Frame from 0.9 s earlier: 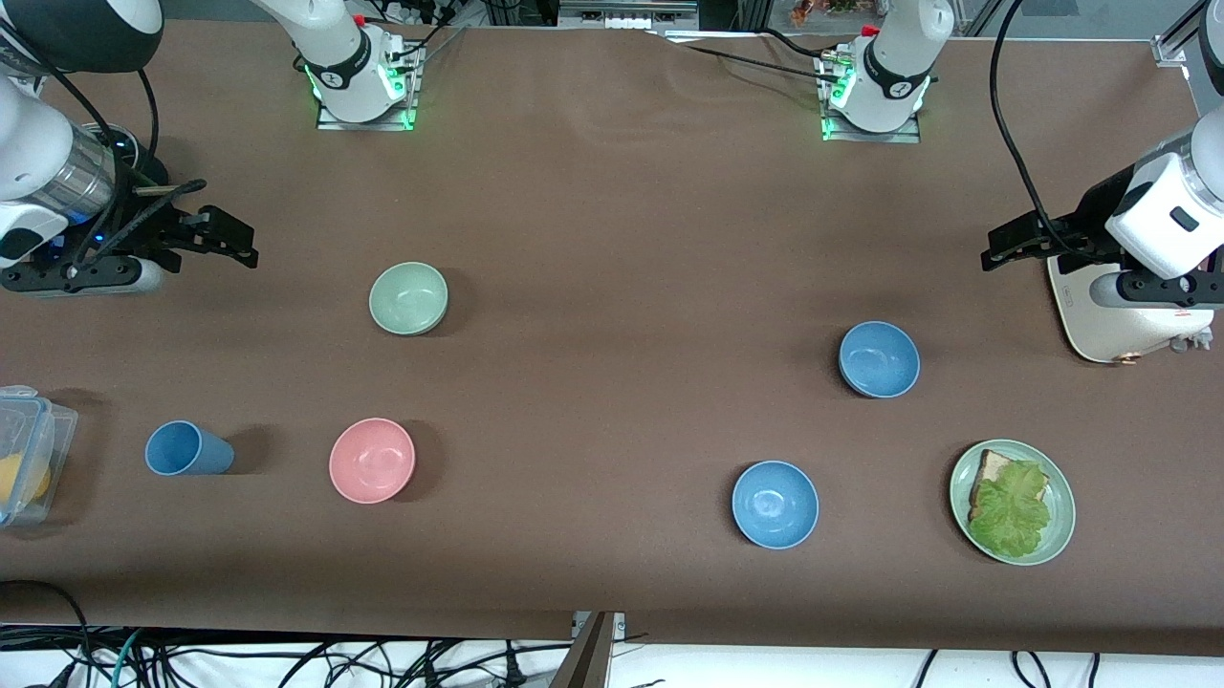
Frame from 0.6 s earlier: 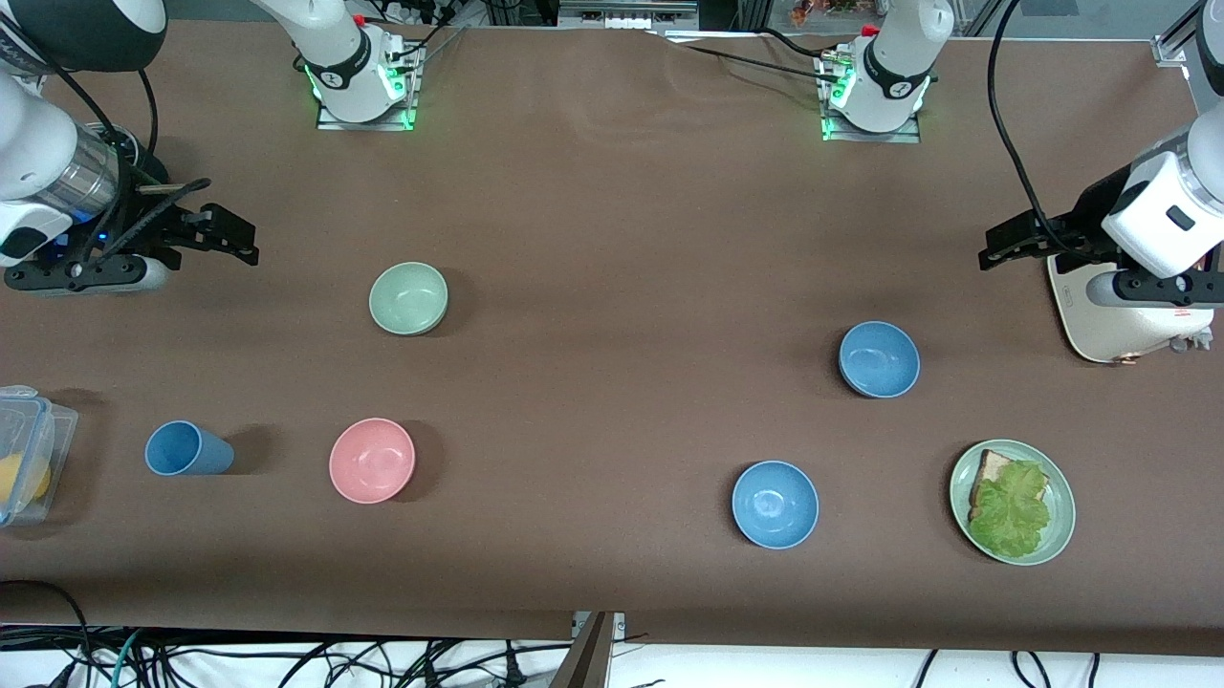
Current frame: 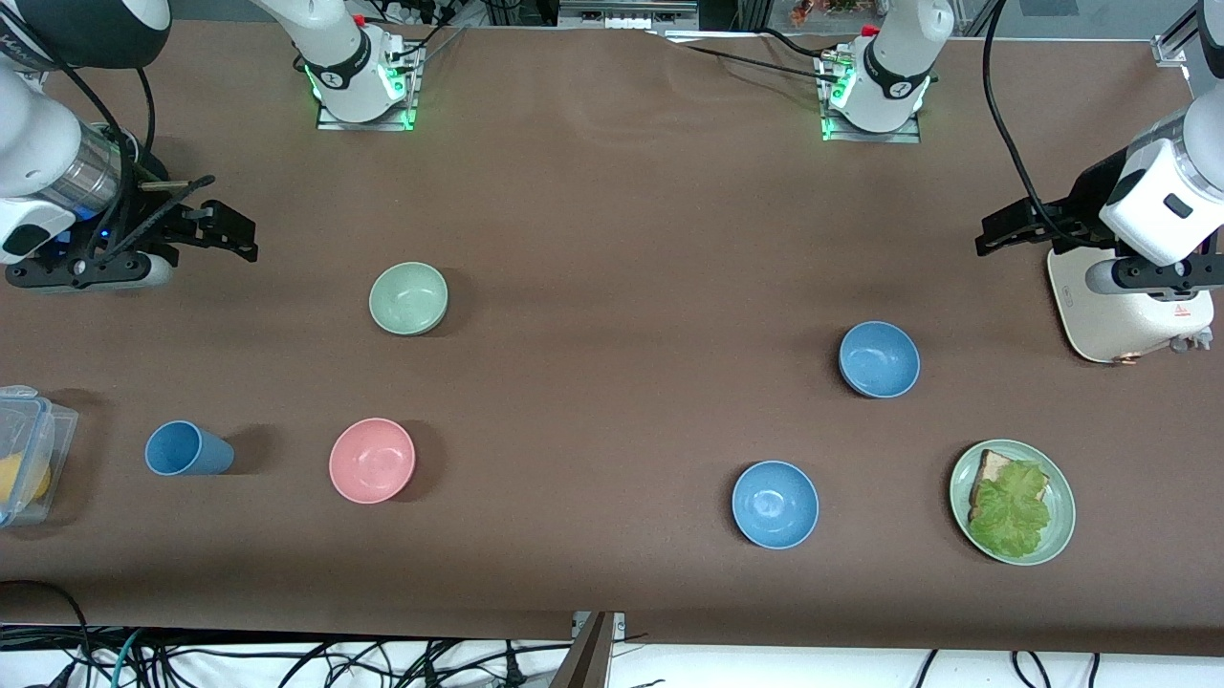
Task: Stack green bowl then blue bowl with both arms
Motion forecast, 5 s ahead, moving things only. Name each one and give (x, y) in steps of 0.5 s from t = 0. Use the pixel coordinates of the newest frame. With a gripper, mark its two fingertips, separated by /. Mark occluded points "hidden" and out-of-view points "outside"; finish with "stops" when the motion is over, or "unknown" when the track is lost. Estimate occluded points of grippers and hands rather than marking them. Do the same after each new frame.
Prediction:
green bowl: (407, 298) (407, 298) (407, 298) (407, 298) (407, 298) (408, 298) (411, 298) (414, 298) (452, 302) (554, 312) (617, 329)
robot's right gripper: (181, 260)/(252, 255) (179, 260)/(251, 255) (180, 258)/(252, 253) (183, 258)/(255, 253) (190, 259)/(261, 253) (250, 280)/(313, 278) (336, 298)/(387, 295) (369, 300)/(396, 298) (395, 307)/(397, 307) (523, 309)/(525, 309) (574, 331)/(580, 332)

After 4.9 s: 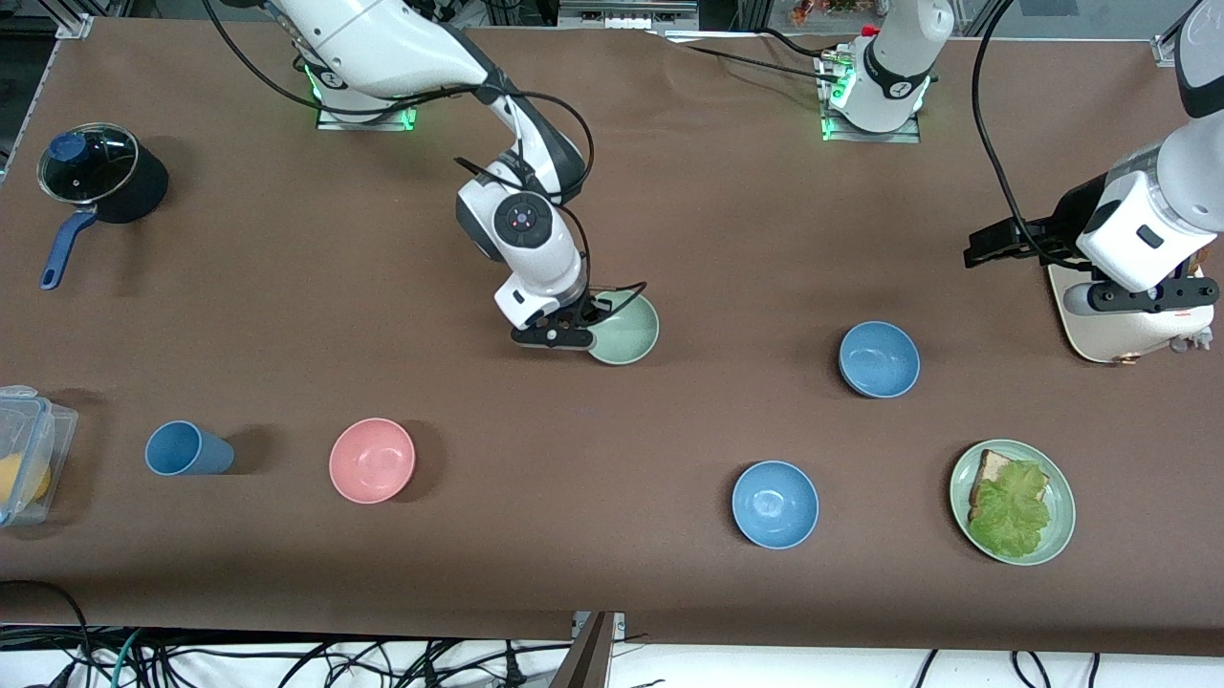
blue bowl: (878, 359) (878, 359) (878, 359) (878, 359) (876, 360) (860, 365) (758, 347) (642, 323) (608, 326) stops
robot's left gripper: (968, 260)/(1036, 257) (949, 303)/(1010, 297) (911, 345)/(964, 339) (896, 359)/(944, 356) (891, 359)/(917, 357) (901, 364)/(903, 363) (780, 350)/(783, 350) (670, 320)/(672, 320) (642, 316)/(646, 316) (631, 332)/(669, 327) (767, 360)/(826, 351)
robot's right gripper: (581, 324)/(583, 324) (512, 351)/(551, 358) (315, 340)/(381, 349) (192, 278)/(258, 283) (206, 261)/(274, 263) stops

